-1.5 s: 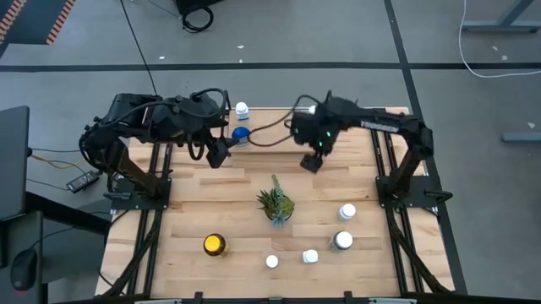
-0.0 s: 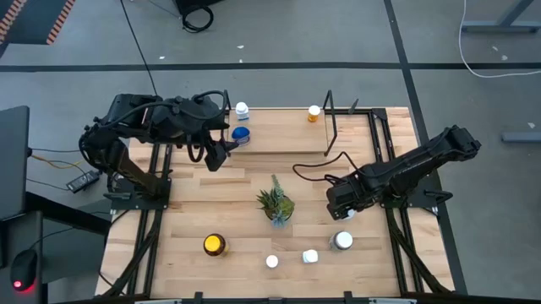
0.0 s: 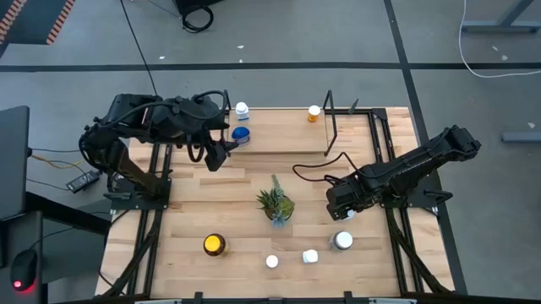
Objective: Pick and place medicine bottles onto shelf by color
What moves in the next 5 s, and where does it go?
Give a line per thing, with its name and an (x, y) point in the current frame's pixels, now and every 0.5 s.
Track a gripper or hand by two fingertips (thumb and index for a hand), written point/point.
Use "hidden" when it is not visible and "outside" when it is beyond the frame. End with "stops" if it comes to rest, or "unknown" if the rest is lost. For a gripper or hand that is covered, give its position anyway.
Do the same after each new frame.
white bottle with pale blue label: (346, 213) (343, 205) (340, 198) (327, 181) (308, 154) (315, 137) stops
robot's right gripper: (342, 217)/(357, 211) (343, 216)/(354, 212) (341, 215)/(350, 209) (318, 192)/(325, 185) (309, 164)/(311, 153) (323, 140)/(324, 130) (318, 137)/(319, 127) (319, 139)/(320, 129) (320, 139)/(321, 125) (317, 138)/(319, 124) (316, 137)/(318, 125)

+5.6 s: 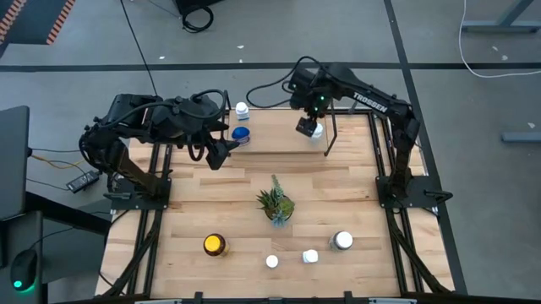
green-label bottle with white cap: (341, 241) (341, 241) (341, 241) (341, 241) (341, 241) (341, 241) (341, 241) (341, 241) (340, 241) (335, 234) (318, 210)
robot's left gripper: (229, 128)/(239, 144) (229, 127)/(239, 145) (225, 138)/(231, 158) (225, 148)/(231, 168) (239, 159)/(247, 177) (240, 172)/(249, 189) (240, 174)/(249, 191) (239, 174)/(249, 191) (239, 174)/(249, 191) (239, 174)/(248, 191) (237, 168)/(244, 187)
robot's right gripper: (305, 130)/(311, 119) (299, 171)/(306, 159) (319, 221)/(324, 205) (343, 237)/(350, 224) (346, 242)/(350, 227) (342, 250)/(347, 230) (340, 247)/(345, 227) (342, 248)/(348, 229) (346, 245)/(352, 227) (340, 240)/(344, 227) (323, 215)/(328, 203)

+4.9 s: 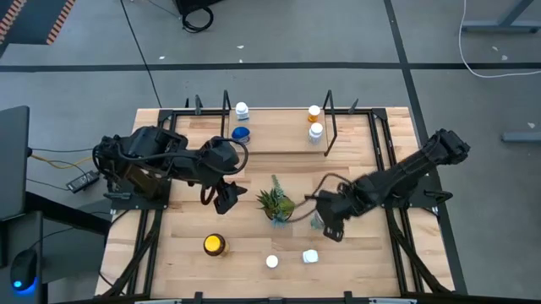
green-label bottle with white cap: (321, 220) (304, 172) (288, 133) (280, 118) (281, 114) (289, 112) stops
hand on the right: outside outside outside outside (318, 296)/(329, 285) (325, 291)/(337, 280) (330, 287)/(344, 276) (328, 287)/(341, 276) (327, 288)/(343, 275) (331, 291)/(351, 279) outside
robot's left gripper: (239, 172)/(247, 190) (234, 146)/(241, 165) (235, 142)/(241, 162) (232, 136)/(241, 154) (231, 130)/(241, 146) (231, 130)/(241, 146) (231, 130)/(242, 146) (231, 130)/(242, 146) (231, 130)/(242, 146) (231, 133)/(241, 149) (234, 154)/(236, 175)
robot's right gripper: (327, 224)/(331, 212) (307, 169)/(313, 159) (292, 142)/(298, 132) (283, 121)/(289, 111) (282, 118)/(287, 108) (290, 114)/(295, 105) (298, 114)/(304, 105) (296, 116)/(301, 107) (295, 116)/(301, 105) (296, 109)/(305, 97) (291, 124)/(299, 111)

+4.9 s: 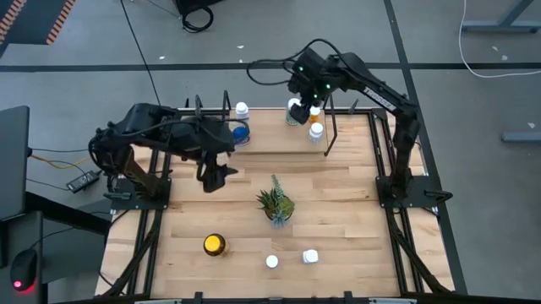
robot's left gripper: (234, 151)/(237, 171) (219, 172)/(219, 193) (210, 231)/(206, 253) (214, 229)/(211, 251) (212, 233)/(208, 258) (216, 233)/(211, 258) (214, 238)/(210, 259) (218, 239)/(214, 260) (219, 237)/(214, 258) (218, 240)/(214, 258) (223, 230)/(221, 245)
robot's right gripper: (292, 117)/(300, 105) (295, 164)/(301, 148) (305, 199)/(310, 179) (310, 212)/(316, 190) (311, 214)/(318, 192) stops

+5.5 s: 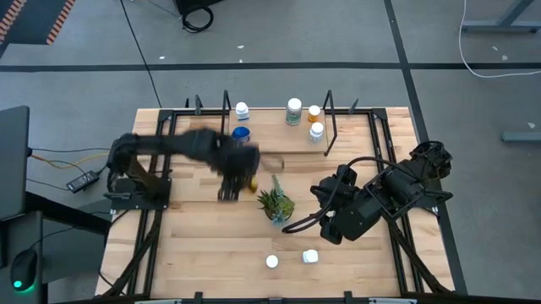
brown bottle with yellow cap: (247, 180) (258, 132) (261, 113) (264, 110) stops
hand on the left: outside outside (239, 297)/(230, 279) (244, 293)/(236, 275) (248, 291)/(240, 273) (249, 291)/(241, 273) (250, 291)/(242, 274) (251, 291)/(244, 274) (252, 289)/(245, 272) (252, 289)/(245, 270) (253, 288)/(243, 264)
robot's left gripper: (240, 172)/(239, 186) (247, 118)/(248, 132) (253, 98)/(255, 110) (260, 99)/(262, 111) (262, 100)/(264, 111) (263, 100)/(265, 112) (264, 101)/(266, 113) (265, 101)/(267, 113) (266, 103)/(268, 115) (267, 100)/(270, 113) (266, 98)/(269, 113)
robot's right gripper: (311, 215)/(318, 193) (298, 175)/(308, 159) (306, 141)/(318, 129) (309, 138)/(321, 127) (308, 138)/(321, 127) stops

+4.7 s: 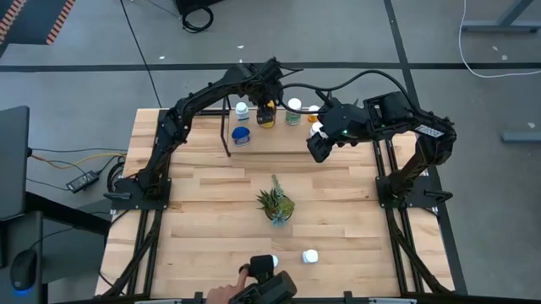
hand on the left: (253, 289)/(245, 269) (253, 287)/(241, 262) (246, 302)/(231, 288) outside outside outside outside outside outside outside outside
robot's left gripper: (267, 99)/(270, 112) (264, 91)/(268, 109) (260, 88)/(266, 108) (255, 122)/(261, 144) (253, 182)/(256, 206) (259, 222)/(262, 247) (268, 232)/(272, 256) (276, 231)/(279, 255) stops
robot's right gripper: (308, 142)/(320, 131) (308, 143)/(320, 132) (308, 147)/(320, 134) (316, 191)/(323, 175) (319, 242)/(322, 224) (311, 263)/(313, 244) (312, 266)/(313, 243) (308, 265)/(306, 241) (311, 266)/(308, 243) stops

